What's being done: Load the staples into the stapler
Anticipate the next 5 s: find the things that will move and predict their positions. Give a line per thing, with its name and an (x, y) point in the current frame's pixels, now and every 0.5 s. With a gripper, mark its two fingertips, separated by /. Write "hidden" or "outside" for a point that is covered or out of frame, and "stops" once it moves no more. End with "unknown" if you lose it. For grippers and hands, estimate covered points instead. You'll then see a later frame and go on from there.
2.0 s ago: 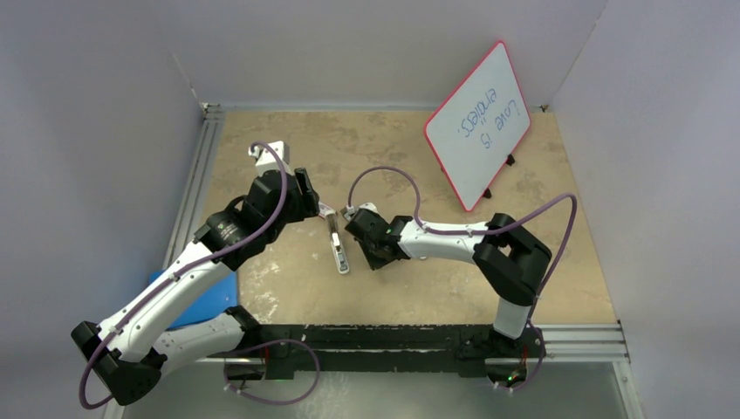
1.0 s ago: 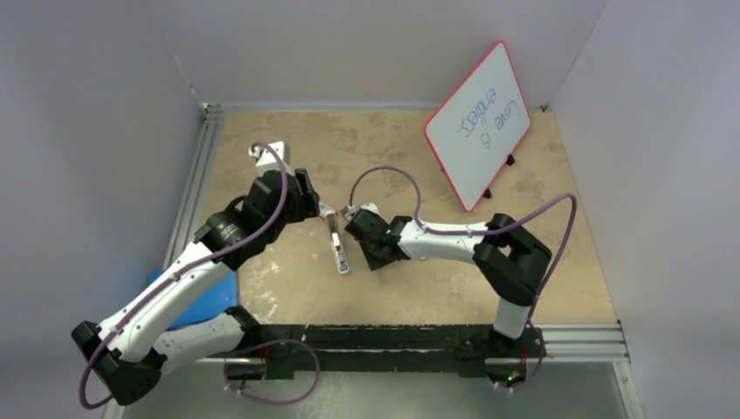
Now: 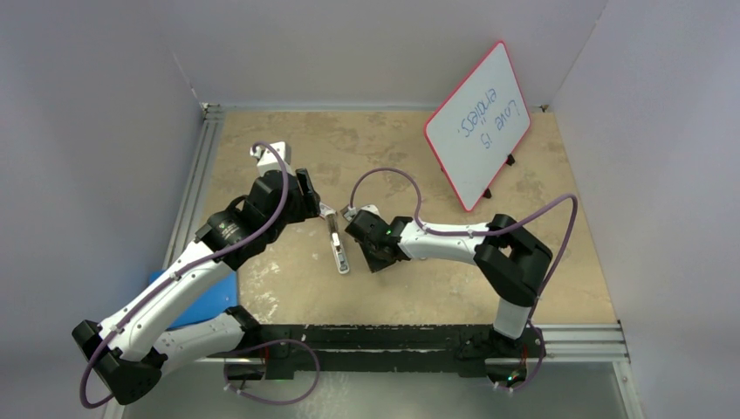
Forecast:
robot's right gripper: (374, 266)/(379, 264) (375, 266)/(378, 265) (386, 255)/(388, 255) (417, 237)/(420, 236) (421, 238)/(423, 238) (421, 240)/(424, 240) (420, 243)/(423, 243) (419, 243)/(422, 243) (425, 233)/(428, 233) (434, 245)/(437, 246) (430, 246)/(433, 247)

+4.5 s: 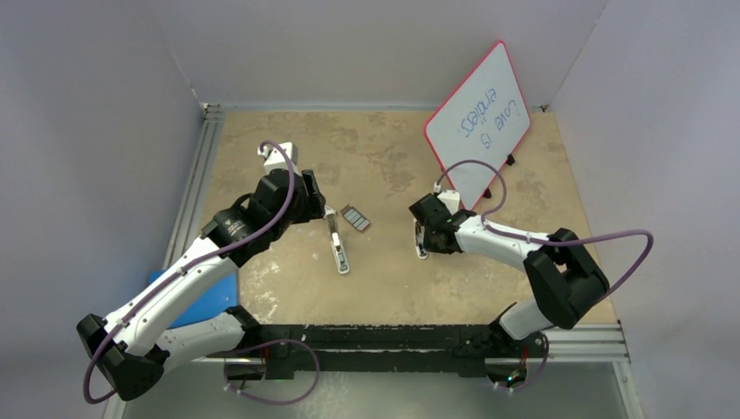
robot's right gripper: (434, 245)/(436, 245) (430, 246)/(432, 247) (429, 245)/(432, 246) (422, 233)/(425, 233) (418, 240)/(421, 240) stops

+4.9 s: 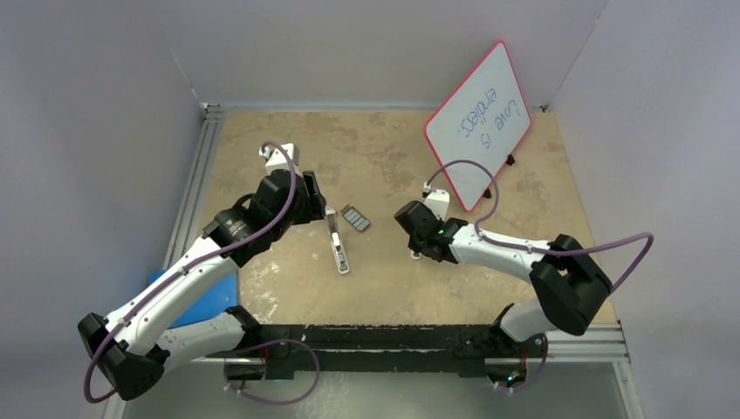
robot's left gripper: (303, 203)/(324, 200) (303, 203)/(324, 200) (303, 203)/(324, 200) (303, 203)/(324, 200) (303, 203)/(324, 200) (304, 203)/(324, 200) (304, 203)/(324, 200) (304, 203)/(324, 200) (304, 203)/(325, 200) (316, 209)/(341, 208) (360, 224)/(373, 223)
robot's right gripper: (418, 239)/(421, 240) (418, 240)/(421, 241) (418, 241)/(421, 241) (419, 242)/(422, 242) (417, 244)/(420, 245) (419, 244)/(423, 244) (419, 244)/(422, 245) (416, 244)/(423, 245) (409, 219)/(429, 224) (411, 216)/(429, 218) (415, 217)/(423, 218)

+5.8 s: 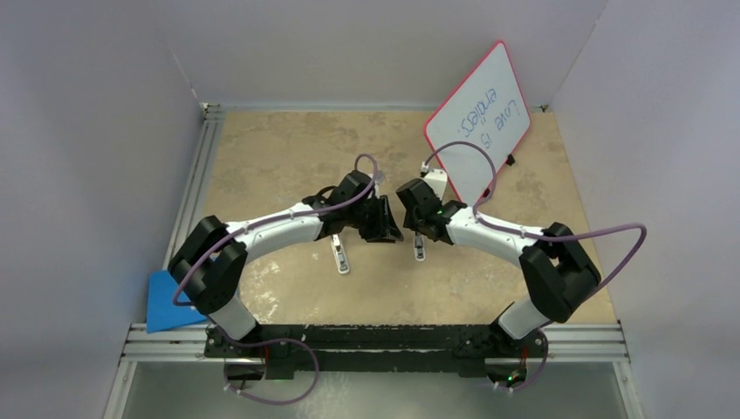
robot's left gripper: (396, 240)/(402, 238) (401, 252)/(406, 251) (410, 255)/(414, 254) (414, 255)/(415, 254) (415, 254)/(416, 254) (415, 254)/(416, 253) (415, 253)/(416, 253) (415, 252)/(418, 250) (411, 249)/(414, 248) (408, 246)/(411, 245) (397, 217)/(406, 215)
robot's right gripper: (412, 218)/(423, 220) (415, 221)/(423, 223) (414, 223)/(422, 224) (416, 225)/(423, 226) (418, 228)/(425, 229) (417, 231)/(424, 233) (418, 248)/(425, 250) (413, 252)/(427, 255) (418, 252)/(425, 253) (419, 254)/(425, 255) (409, 219)/(423, 222)

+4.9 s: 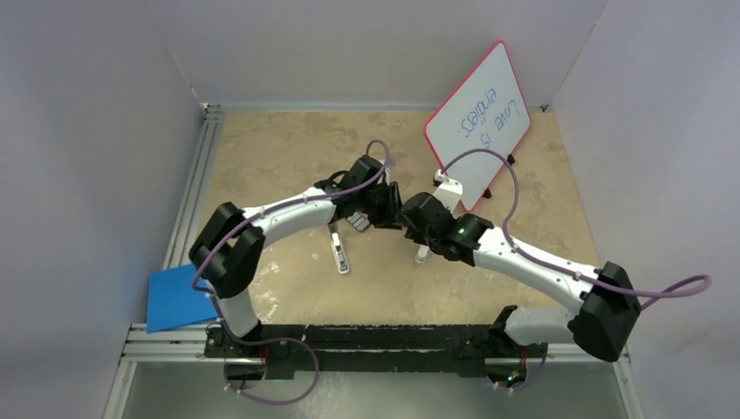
robot's left gripper: (403, 227)/(411, 226) (340, 195)/(361, 190) (282, 229)/(300, 219) (306, 251)/(316, 242) (316, 256)/(324, 248) (329, 260)/(333, 257) (334, 259)/(336, 257) stops
robot's right gripper: (412, 226)/(424, 230) (396, 208)/(413, 211) (335, 201)/(358, 197) (325, 219)/(339, 215) (329, 217)/(339, 214) (325, 215)/(339, 211) (328, 215)/(338, 212) (331, 220)/(341, 218) (334, 243)/(344, 239) (338, 257)/(348, 253) (338, 264)/(352, 259)

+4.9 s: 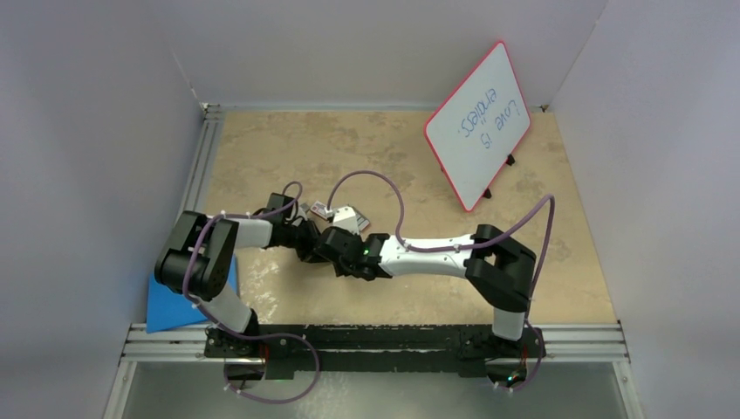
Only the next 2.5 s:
robot's left gripper: (336, 258)/(338, 256) (331, 254)/(333, 252) (332, 254)/(334, 253) (325, 253)/(328, 251) (298, 218)/(311, 213) (242, 173)/(275, 174)
robot's right gripper: (340, 263)/(350, 259) (336, 259)/(349, 256) (339, 261)/(343, 260) (339, 250)/(348, 248) (363, 223)/(375, 223) (422, 183)/(453, 189)

